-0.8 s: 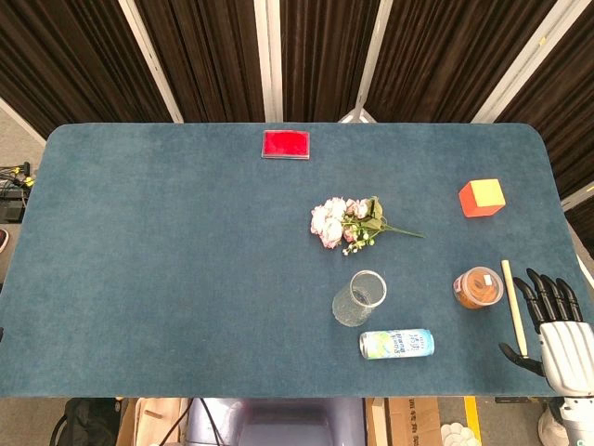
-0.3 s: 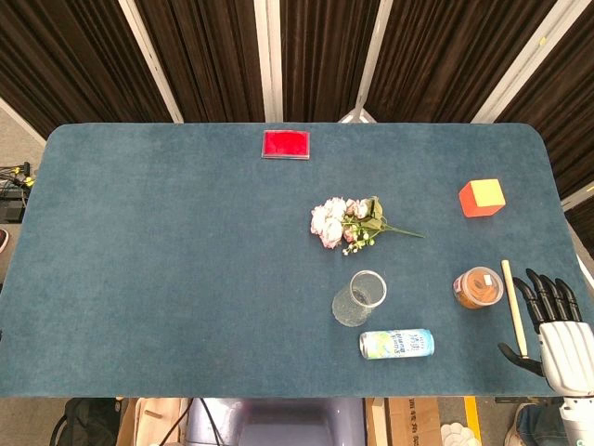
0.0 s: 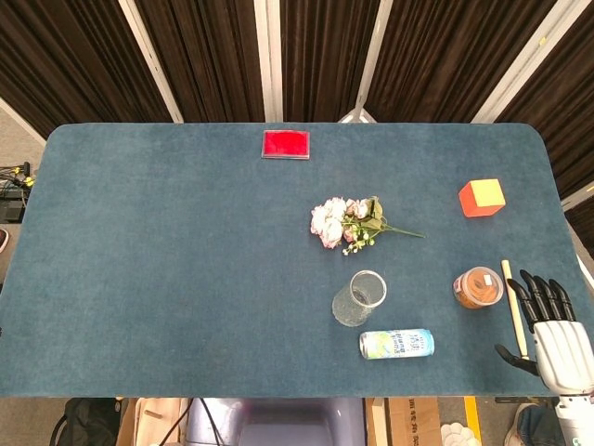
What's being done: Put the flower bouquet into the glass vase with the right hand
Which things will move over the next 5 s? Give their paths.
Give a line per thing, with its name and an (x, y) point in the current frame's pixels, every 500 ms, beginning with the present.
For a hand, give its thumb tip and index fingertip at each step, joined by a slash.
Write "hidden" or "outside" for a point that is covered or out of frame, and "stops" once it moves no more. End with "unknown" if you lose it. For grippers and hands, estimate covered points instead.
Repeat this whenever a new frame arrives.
pink flower bouquet: (353, 224) (353, 224) (353, 224) (353, 224) (353, 224) (353, 224) (351, 225) (351, 227) (356, 224) (379, 200) (416, 179)
right robot hand: (496, 346)/(509, 280) (494, 343)/(511, 276) (478, 285)/(494, 219) (426, 268)/(433, 205) (379, 255)/(379, 194) (353, 253)/(353, 198) (344, 249)/(342, 201) (341, 244)/(342, 205) (344, 237)/(349, 200) (376, 214)/(382, 175) (416, 192)/(422, 164)

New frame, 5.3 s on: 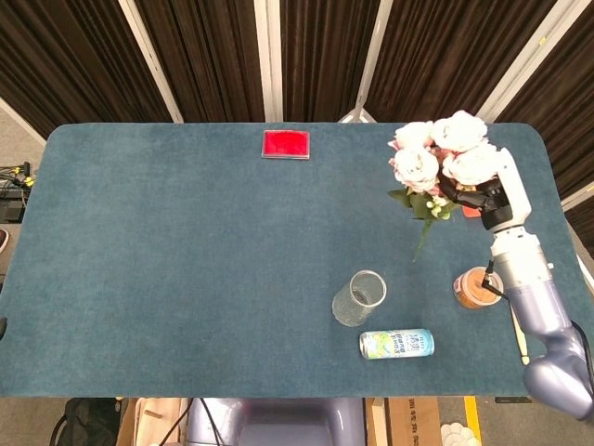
pink flower bouquet: (440, 167) (411, 167) (388, 185) (383, 206) (382, 228) (370, 258) (359, 283) stops
right robot hand: (440, 179)/(445, 160) (408, 179)/(415, 160) (384, 195)/(392, 176) (381, 215)/(388, 194) (383, 238)/(389, 215) (382, 271)/(379, 231) (392, 298)/(374, 230) (429, 299)/(435, 235) (502, 305)/(519, 242) (498, 340)/(506, 278) (498, 339)/(506, 278)
left robot hand: (5, 319)/(0, 281) (6, 318)/(0, 280) (5, 318)/(0, 280) (7, 318)/(0, 280) (9, 319)/(0, 280) (12, 319)/(0, 279) (13, 319)/(0, 279) (13, 319)/(0, 278) (15, 320)/(0, 275) (25, 320)/(9, 270) (37, 321)/(23, 268)

